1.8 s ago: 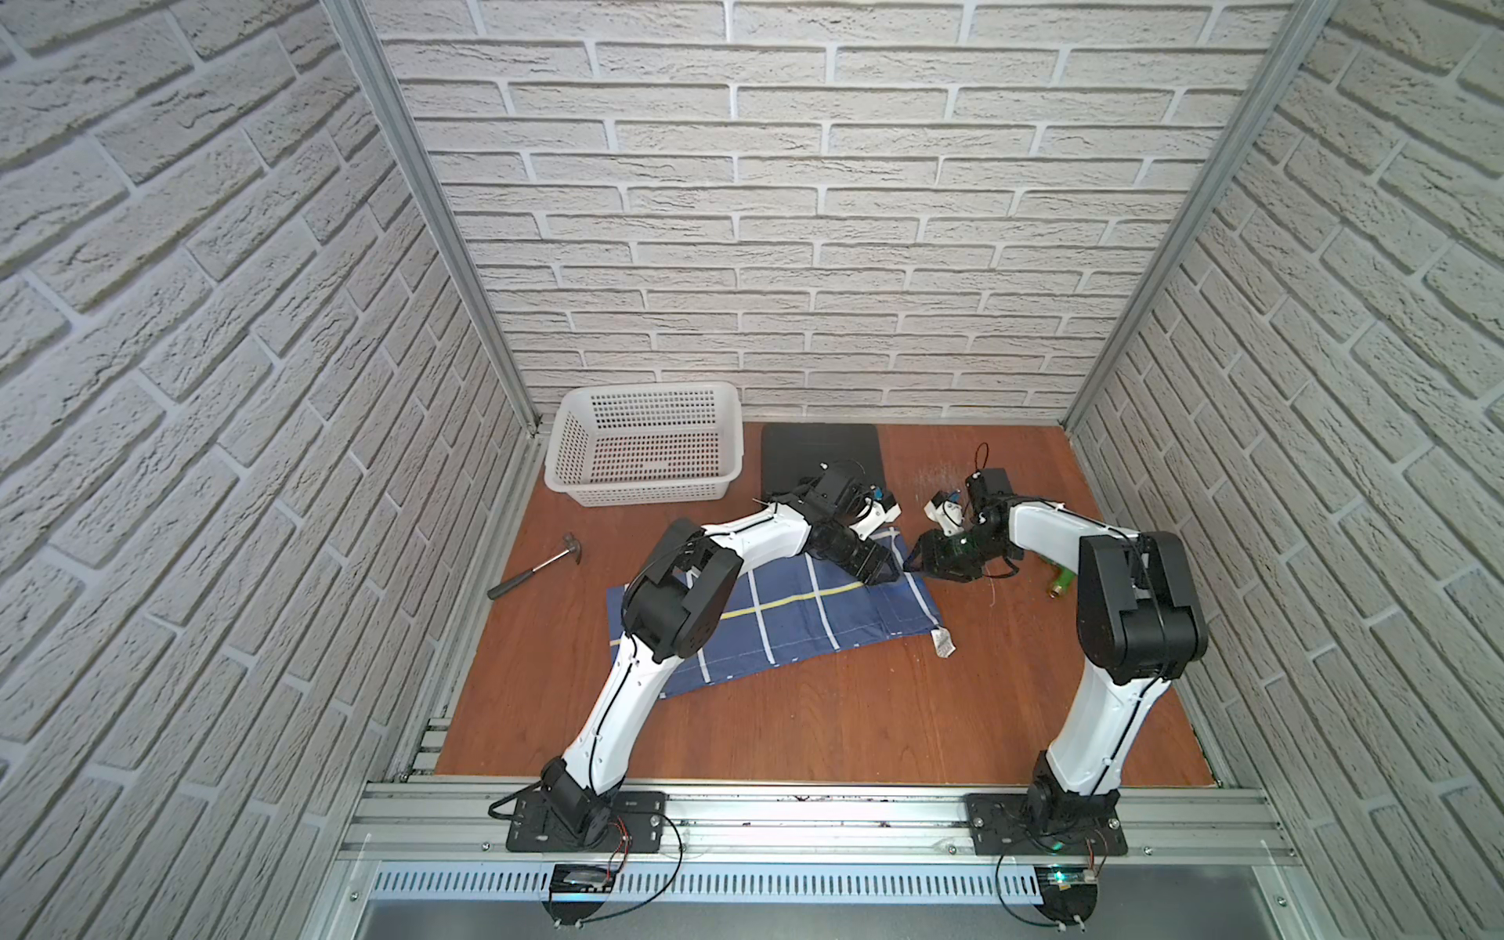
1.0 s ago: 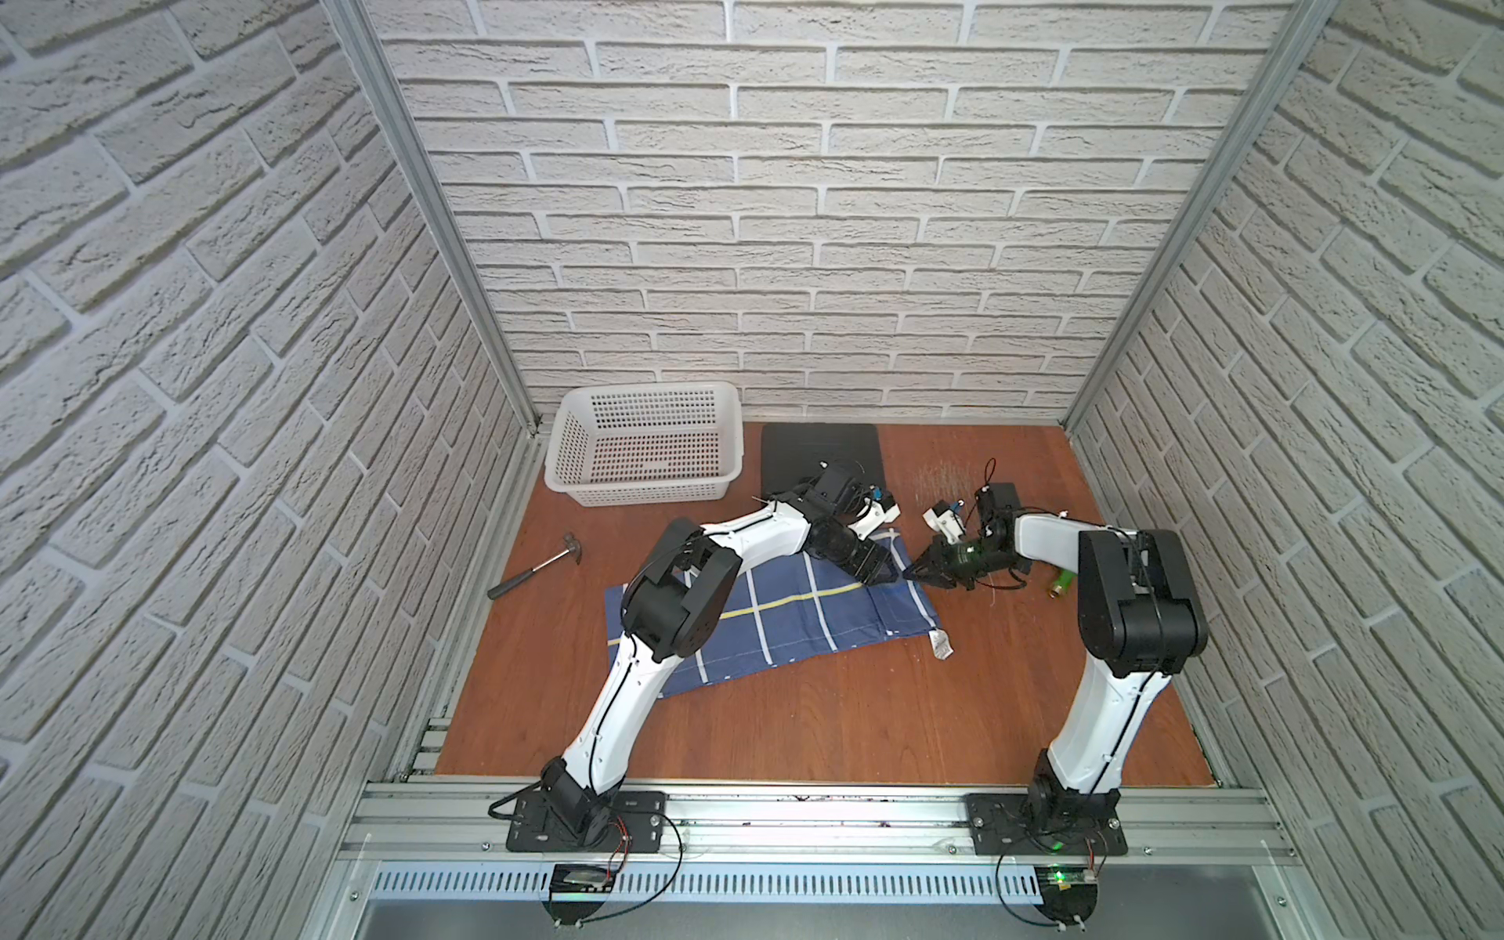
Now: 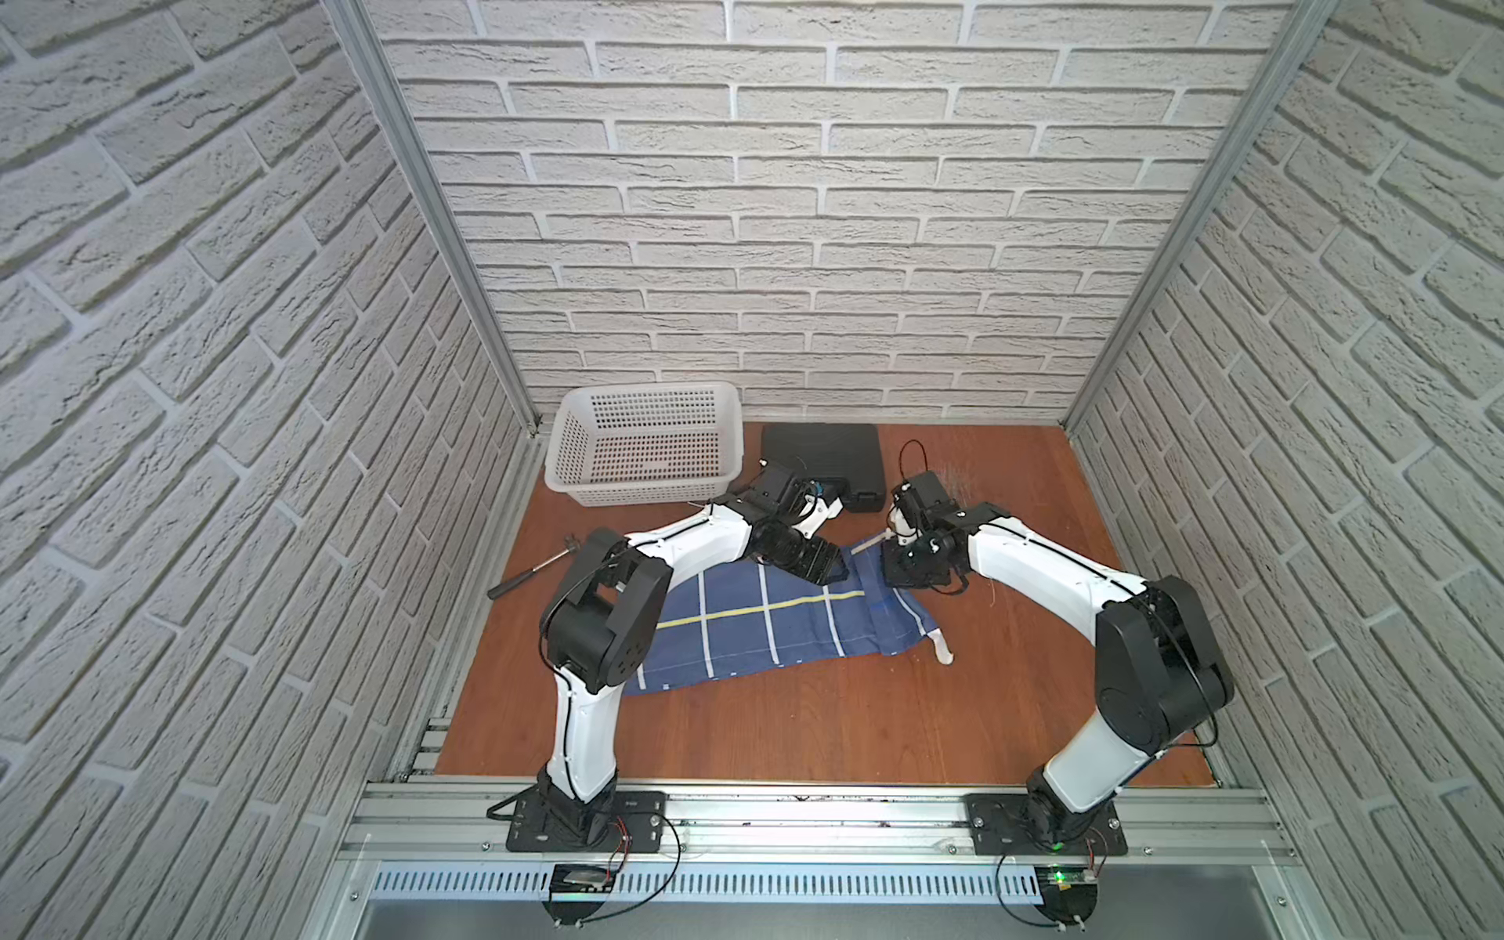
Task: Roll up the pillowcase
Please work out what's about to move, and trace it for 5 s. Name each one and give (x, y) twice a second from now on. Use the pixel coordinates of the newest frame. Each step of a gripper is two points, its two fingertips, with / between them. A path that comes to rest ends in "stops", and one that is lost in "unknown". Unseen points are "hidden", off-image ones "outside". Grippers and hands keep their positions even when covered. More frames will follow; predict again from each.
robot's left gripper: (819, 565)/(848, 577) (811, 563)/(839, 575) (791, 576)/(820, 587) (784, 590)/(815, 600) (823, 605)/(852, 619) (830, 623)/(859, 639) (827, 643)/(854, 662) (825, 607)/(855, 624) (817, 572)/(844, 586) (813, 582)/(836, 597) (815, 583)/(839, 598)
robot's right gripper: (890, 577)/(894, 577) (855, 579)/(862, 579) (823, 586)/(829, 586) (806, 593)/(822, 595) (832, 538)/(843, 541) (812, 546)/(820, 548) (808, 541)/(819, 544) (850, 518)/(870, 522) (863, 593)/(884, 604) (845, 580)/(861, 592) (849, 588)/(851, 589)

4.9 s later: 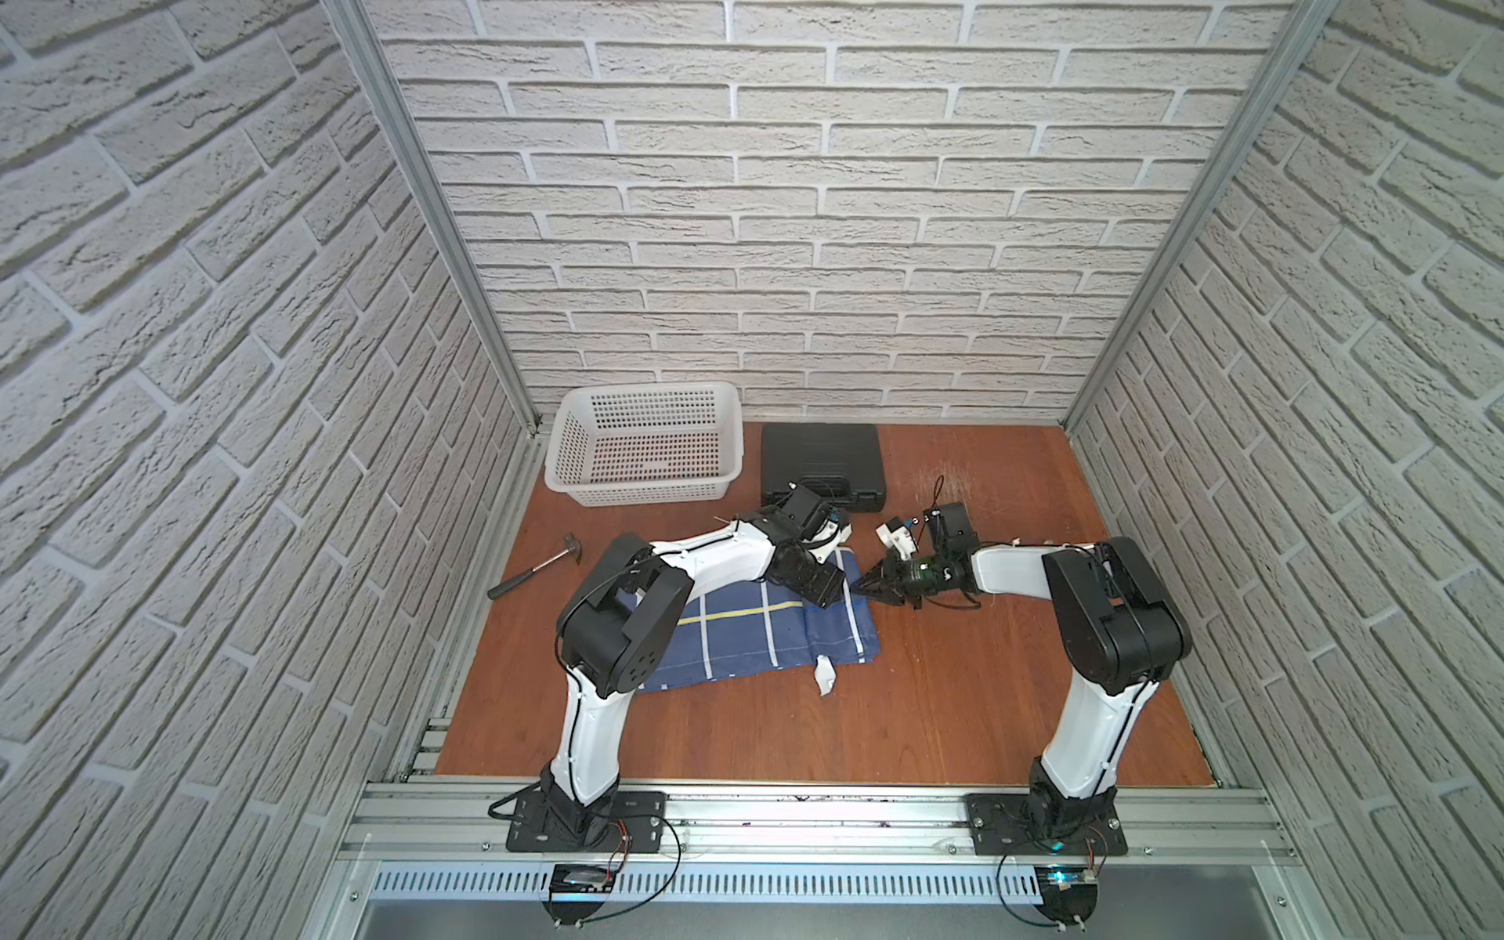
blue striped pillowcase: (747, 625) (780, 620) (777, 627) (761, 629) (746, 632) (743, 635) stops
robot's left gripper: (813, 584)/(836, 599) (817, 572)/(844, 586) (783, 581)/(811, 592) (762, 582)/(790, 591) (741, 586)/(773, 594) (760, 606)/(793, 616) (782, 630)/(812, 641) (787, 646)/(816, 659) (791, 649)/(821, 664) (774, 616)/(803, 624) (770, 621)/(797, 632)
robot's right gripper: (847, 587)/(853, 592) (866, 586)/(867, 587) (875, 593)/(881, 592) (830, 592)/(843, 590) (775, 599)/(786, 598) (783, 564)/(799, 564) (785, 559)/(797, 561) (780, 577)/(790, 578) (809, 540)/(827, 542) (840, 613)/(860, 621) (820, 606)/(834, 617)

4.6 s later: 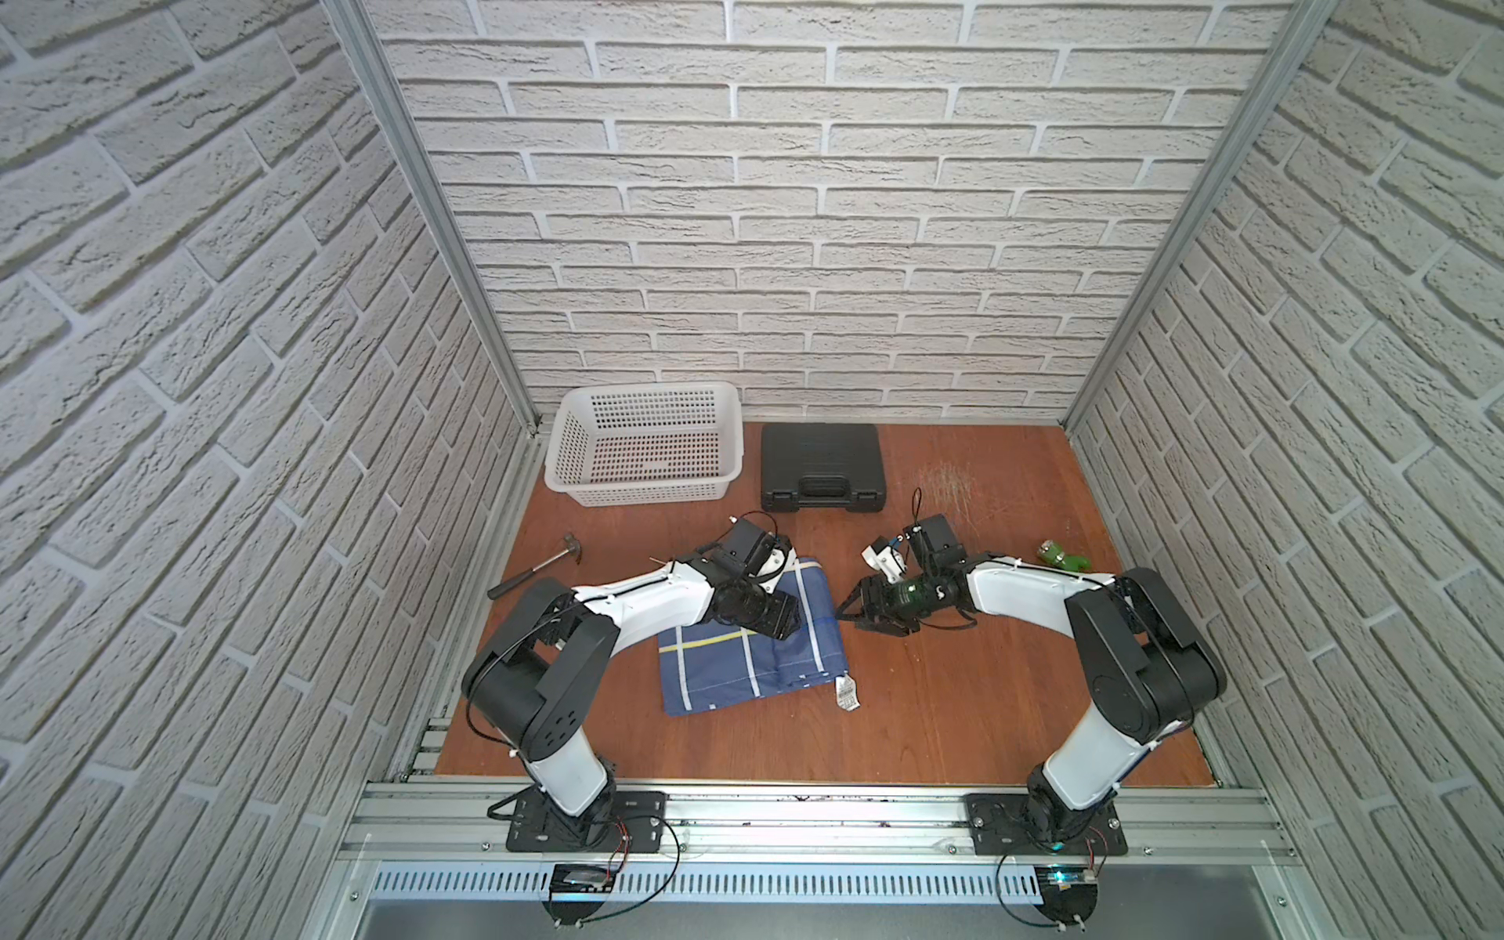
blue striped pillowcase: (750, 644) (750, 644) (778, 640) (807, 643) (806, 650) (797, 658) (791, 660) stops
robot's left gripper: (771, 617)/(799, 626) (770, 621)/(797, 632) (770, 610)/(800, 620) (766, 600)/(796, 608) (754, 609)/(784, 617) (736, 601)/(767, 607) (726, 604)/(758, 609) (744, 588)/(774, 592) (780, 581)/(800, 588) (778, 594)/(791, 599) (775, 599)/(787, 604)
robot's right gripper: (836, 616)/(856, 626) (817, 604)/(827, 613) (836, 601)/(837, 602) (870, 599)/(875, 599) (841, 607)/(856, 601) (801, 631)/(811, 626) (770, 641)/(789, 634) (817, 601)/(830, 600) (826, 646)/(835, 646) (811, 654)/(819, 650) (816, 703)/(822, 699)

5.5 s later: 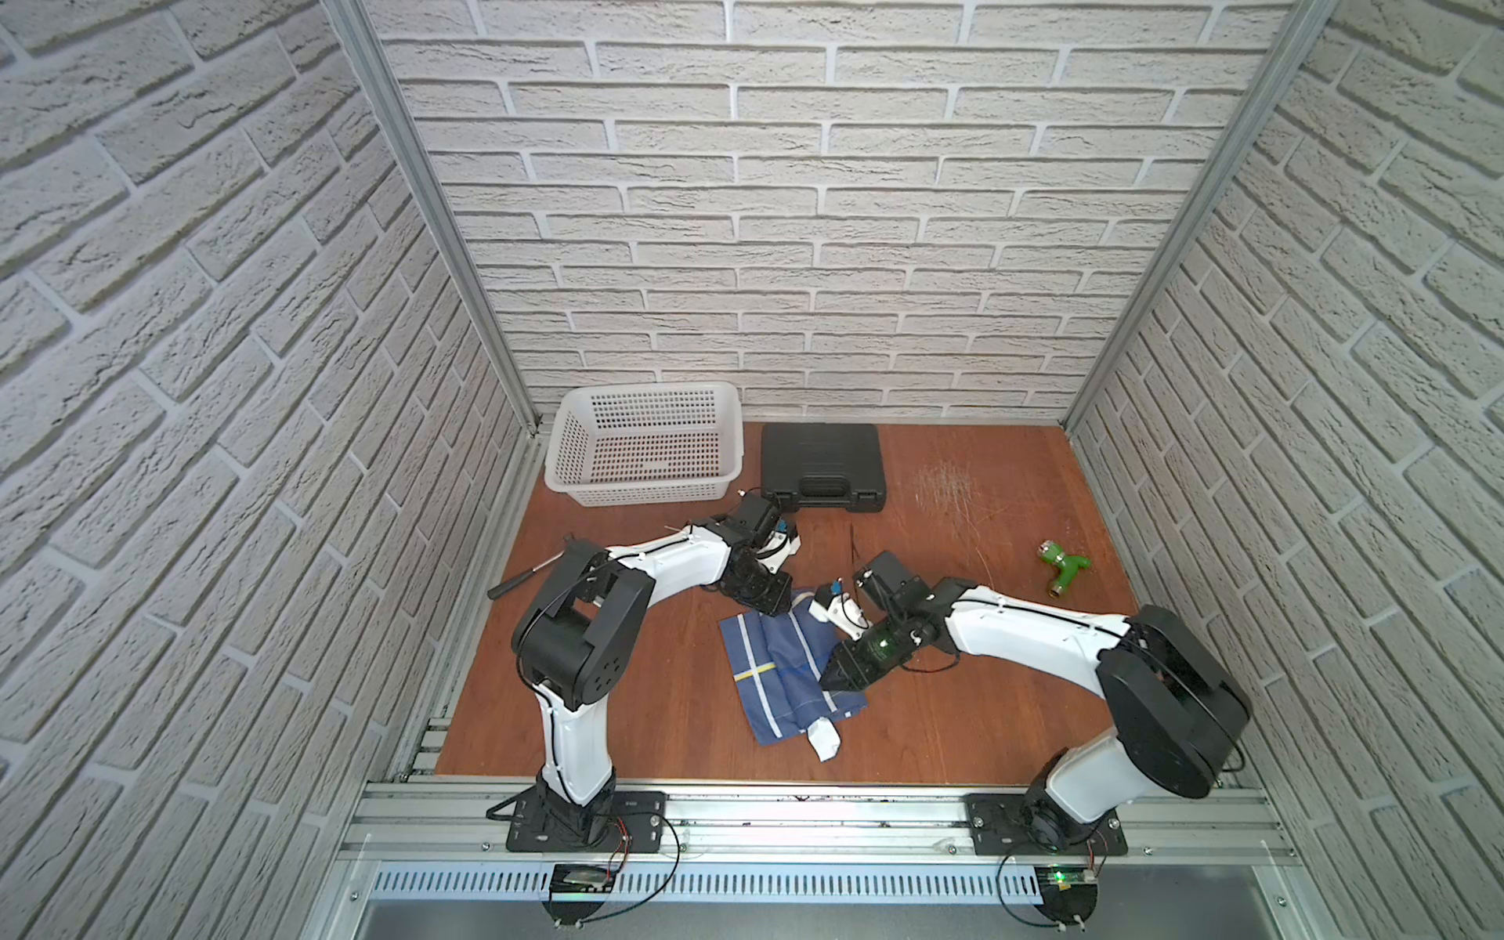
blue striped pillowcase: (790, 670) (792, 677) (792, 679) (806, 675) (837, 669) (858, 668) (846, 678) (832, 686) stops
robot's left gripper: (776, 605)/(790, 610) (773, 614)/(787, 619) (774, 616)/(787, 621) (771, 614)/(791, 621) (769, 588)/(796, 596) (756, 601)/(783, 609) (731, 618)/(759, 625) (713, 635)/(741, 641) (738, 620)/(765, 624) (781, 625)/(798, 632) (788, 617)/(800, 624)
robot's right gripper: (822, 686)/(833, 680) (831, 636)/(851, 638) (811, 636)/(825, 643) (823, 643)/(824, 644) (868, 620)/(871, 620) (867, 626)/(875, 622) (834, 648)/(849, 639) (786, 677)/(808, 664) (806, 671)/(828, 662) (828, 718)/(844, 713) (843, 667)/(865, 665)

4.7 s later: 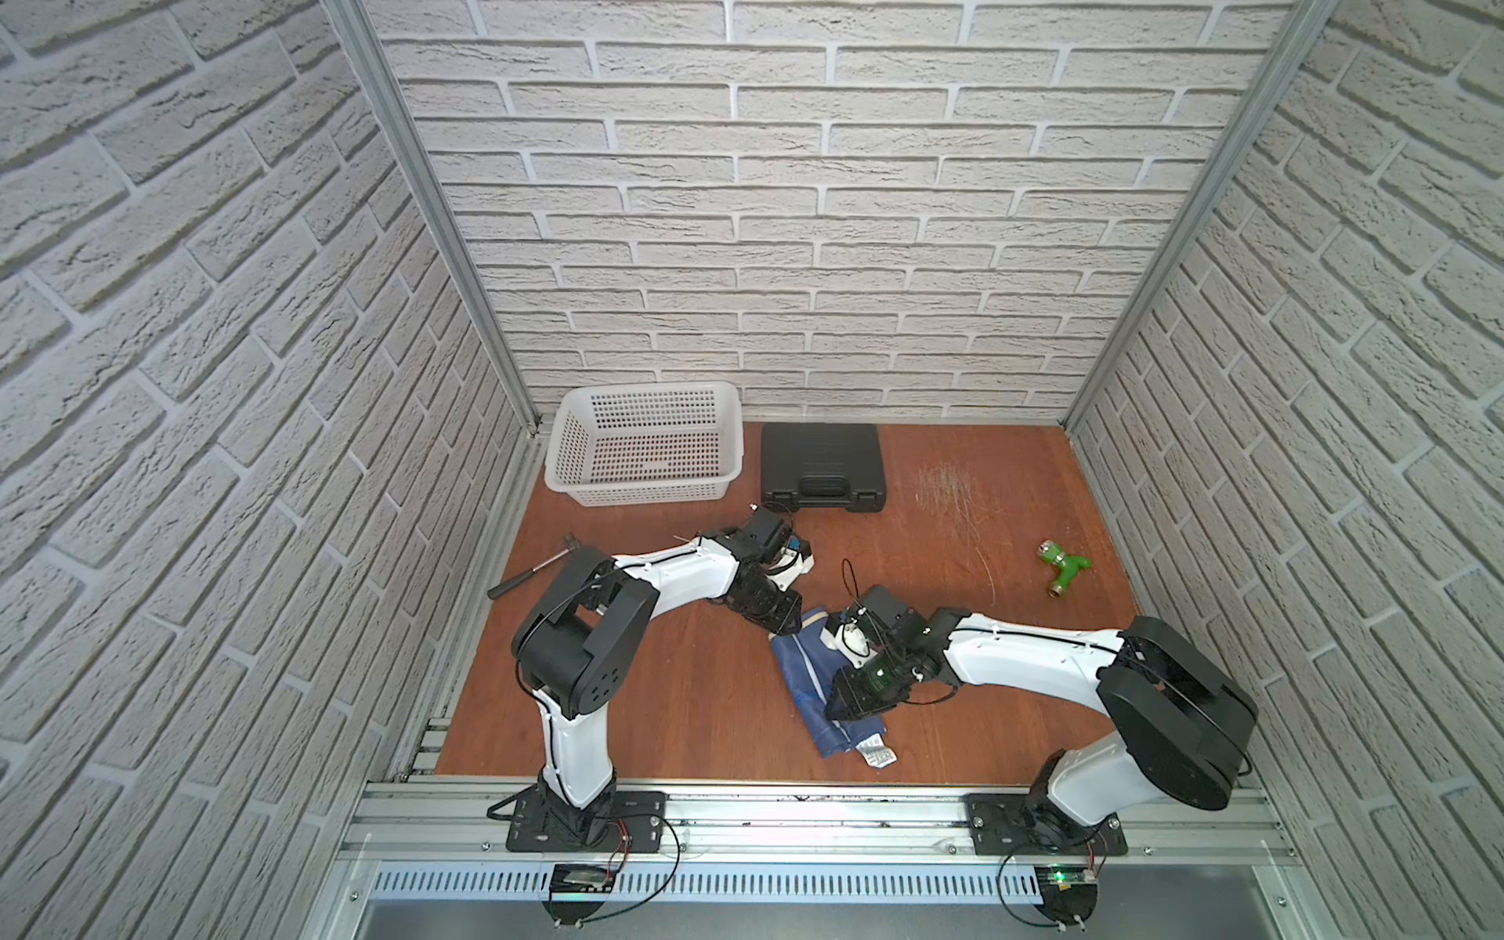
blue striped pillowcase: (827, 684) (827, 670) (815, 660) (780, 649) (736, 634) (731, 634) (731, 634) (728, 634) (709, 633) (694, 619) (661, 574)
robot's left gripper: (783, 623)/(797, 629) (786, 607)/(801, 615) (757, 573)/(792, 579) (731, 648)/(767, 643) (689, 619)/(733, 614) (704, 639)/(753, 637) (738, 623)/(784, 637) (729, 627)/(763, 642) (717, 634)/(728, 644) (710, 637)/(711, 638) (668, 580)/(669, 582)
robot's right gripper: (828, 715)/(844, 710) (847, 658)/(869, 658) (832, 668)/(849, 672) (792, 659)/(808, 665) (747, 639)/(763, 644) (767, 621)/(786, 625) (879, 570)/(906, 579) (911, 562)/(945, 571) (914, 556)/(949, 565) (912, 553)/(948, 562) (908, 545)/(947, 555)

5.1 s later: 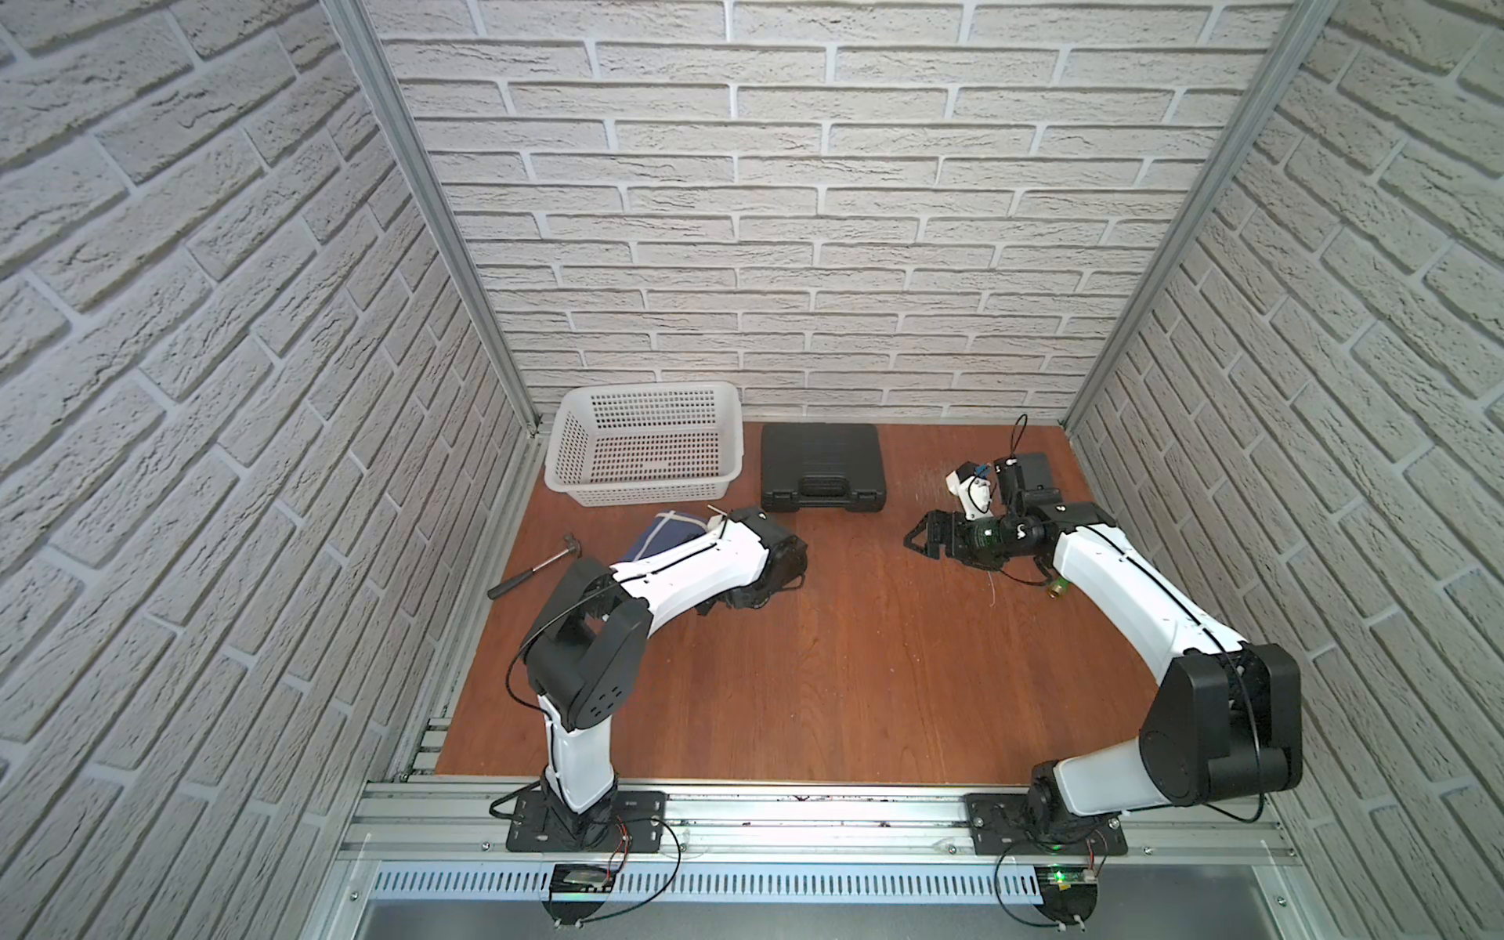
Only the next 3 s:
blue striped pillowcase: (651, 562) (592, 475) (627, 430) (653, 438) (663, 446) stops
robot's left gripper: (652, 566)/(653, 568) (602, 471)/(603, 473) (634, 415)/(635, 416) (644, 433)/(645, 435) (655, 458)/(655, 460) (651, 452)/(655, 479) (643, 419)/(654, 468)
robot's right gripper: (907, 542)/(947, 551) (907, 522)/(949, 531) (910, 505)/(953, 514) (905, 495)/(948, 505) (901, 492)/(944, 503) (898, 479)/(941, 489) (905, 477)/(948, 488)

